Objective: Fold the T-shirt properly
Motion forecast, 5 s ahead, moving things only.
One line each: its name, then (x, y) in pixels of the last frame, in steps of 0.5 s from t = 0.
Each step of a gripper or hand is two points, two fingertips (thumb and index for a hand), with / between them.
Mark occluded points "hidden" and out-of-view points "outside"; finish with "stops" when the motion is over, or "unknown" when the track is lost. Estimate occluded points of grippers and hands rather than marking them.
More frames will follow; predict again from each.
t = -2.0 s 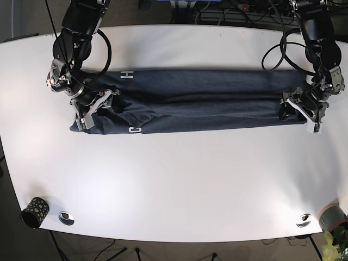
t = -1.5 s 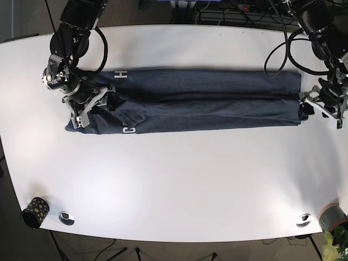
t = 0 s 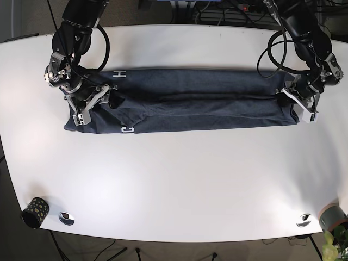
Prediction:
navy T-shirt with white lettering: (181, 100) (164, 102) (151, 101) (150, 101) (149, 101) (148, 101) (148, 101) (148, 101) (148, 102) (148, 104) (144, 105)
robot's left gripper: (284, 100)/(282, 100) (261, 116)/(258, 115) (214, 116)/(212, 115) (198, 113)/(196, 111) (179, 115)/(167, 107) (194, 130)/(181, 122) (260, 118)/(247, 114) (284, 116)/(270, 113) (283, 112)/(270, 109) (282, 112)/(269, 109) (267, 122)/(253, 117)
robot's right gripper: (113, 107)/(98, 109) (113, 107)/(98, 108) (113, 106)/(98, 107) (113, 106)/(98, 108) (113, 106)/(98, 108) (112, 111)/(96, 113) (137, 115)/(122, 120) (173, 116)/(159, 122) (181, 116)/(168, 121) (175, 131)/(173, 131) (169, 128)/(163, 131)

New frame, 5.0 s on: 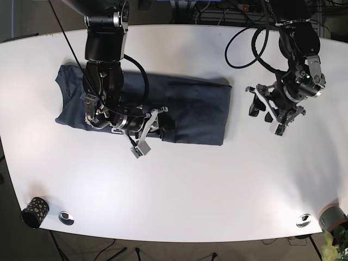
navy T-shirt with white lettering: (144, 105) (144, 105) (144, 105) (144, 106) (145, 107) (146, 107) (139, 109) (136, 111) (141, 112) (145, 111) (146, 110)
robot's left gripper: (267, 122)/(253, 117) (226, 145)/(213, 137) (220, 128)/(207, 121) (221, 123)/(209, 116) (225, 122)/(213, 116) (224, 122)/(213, 116) (217, 121)/(205, 115) (193, 117)/(182, 110) (176, 110)/(165, 103) (176, 110)/(166, 103) (178, 115)/(166, 107)
robot's right gripper: (169, 128)/(163, 131) (140, 134)/(123, 140) (77, 130)/(62, 128) (54, 116)/(43, 110) (65, 96)/(54, 90) (90, 105)/(79, 101) (87, 107)/(85, 107) (86, 120)/(83, 121) (133, 121)/(131, 122) (156, 119)/(147, 124) (163, 117)/(137, 135)

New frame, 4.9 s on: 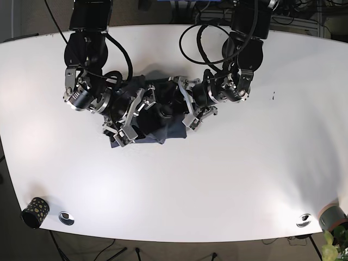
navy T-shirt with white lettering: (146, 110) (147, 108) (147, 108) (147, 108) (147, 109) (150, 114) (152, 117) (152, 117) (152, 117) (153, 120) (171, 121)
robot's left gripper: (177, 112)/(166, 104) (215, 128)/(203, 122) (254, 135)/(241, 130) (212, 128)/(200, 119) (165, 117)/(154, 106) (193, 127)/(182, 118) (218, 157)/(206, 148) (216, 136)/(204, 127) (179, 112)/(168, 101) (177, 106)/(167, 97) (215, 128)/(204, 119)
robot's right gripper: (166, 117)/(141, 134) (146, 109)/(121, 122) (175, 76)/(153, 93) (137, 127)/(133, 129) (121, 140)/(118, 140) (119, 136)/(116, 136) (111, 149)/(108, 150) (99, 139)/(96, 140) (100, 144)/(97, 145) (112, 144)/(109, 144) (112, 128)/(108, 129)

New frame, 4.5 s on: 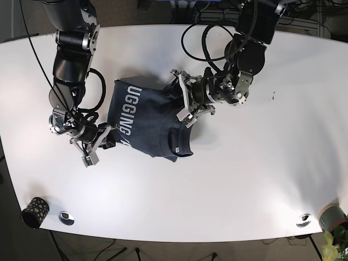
navy T-shirt with white lettering: (153, 120) (171, 121) (189, 122) (202, 125) (208, 128) (235, 126) (314, 113) (347, 95) stops
robot's left gripper: (177, 106)/(167, 97) (215, 128)/(204, 119) (236, 151)/(225, 142) (225, 148)/(211, 142) (225, 144)/(199, 135) (246, 130)/(223, 123) (330, 112)/(310, 110) outside outside/(334, 128) (306, 147)/(279, 146) (277, 115)/(250, 112)
robot's right gripper: (112, 144)/(109, 144) (112, 128)/(108, 129) (132, 107)/(129, 108) (175, 92)/(172, 94) (152, 102)/(148, 104) (142, 112)/(138, 114) (142, 117)/(138, 119) (141, 118)/(138, 121) (127, 127)/(124, 129) (120, 143)/(116, 145) (107, 119)/(103, 120)

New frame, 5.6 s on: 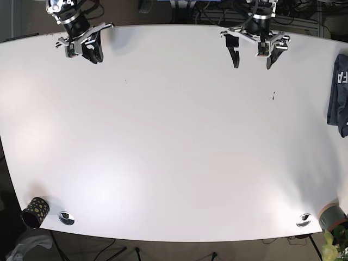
grey T-shirt: (27, 248) (22, 246) (16, 243) (11, 235) (5, 226) (4, 207) (4, 202) (4, 197) (18, 194) (93, 197) (147, 172)
robot's left gripper: (268, 63)/(239, 61) (260, 22)/(232, 19) outside outside (244, 1)/outside (243, 4)/(223, 2) (243, 5)/(223, 3) (249, 9)/(229, 7) stops
robot's right gripper: (98, 60)/(95, 61) (104, 10)/(100, 11) outside outside (121, 7)/(118, 7) (120, 16)/(117, 16) (123, 12)/(120, 11) (123, 12)/(120, 12) (123, 12)/(120, 12) (128, 12)/(125, 12) (128, 12)/(125, 12)

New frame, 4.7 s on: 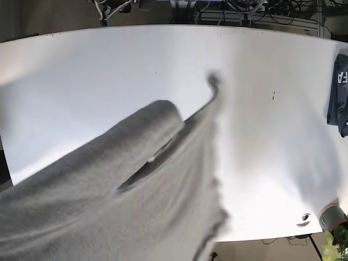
grey T-shirt: (122, 198) (163, 154) (179, 126) (166, 124) (166, 124) (166, 126) (165, 130) stops
hand on the left: outside outside (75, 85)/(85, 78) (73, 83)/(82, 72) (86, 83)/(97, 62) (89, 93)/(101, 66) (73, 118)/(86, 92) outside outside outside outside
hand on the right: outside outside (90, 201)/(99, 197) (97, 202)/(100, 200) (117, 216)/(118, 218) (119, 219)/(124, 224) (94, 207)/(115, 213) outside outside outside outside
robot's left gripper: (250, 8)/(230, 6) (249, 8)/(228, 6) (249, 8)/(228, 6) (248, 5)/(228, 3) (249, 1)/outside outside outside (264, 10)/(236, 5) (261, 36)/(232, 34) (270, 49)/(243, 48) (272, 51)/(245, 50)
robot's right gripper: (127, 12)/(125, 12) (128, 12)/(125, 12) (128, 12)/(125, 12) (128, 11)/(126, 10) outside outside outside outside (108, 19)/(104, 20) (100, 43)/(89, 44) (91, 51)/(80, 50)

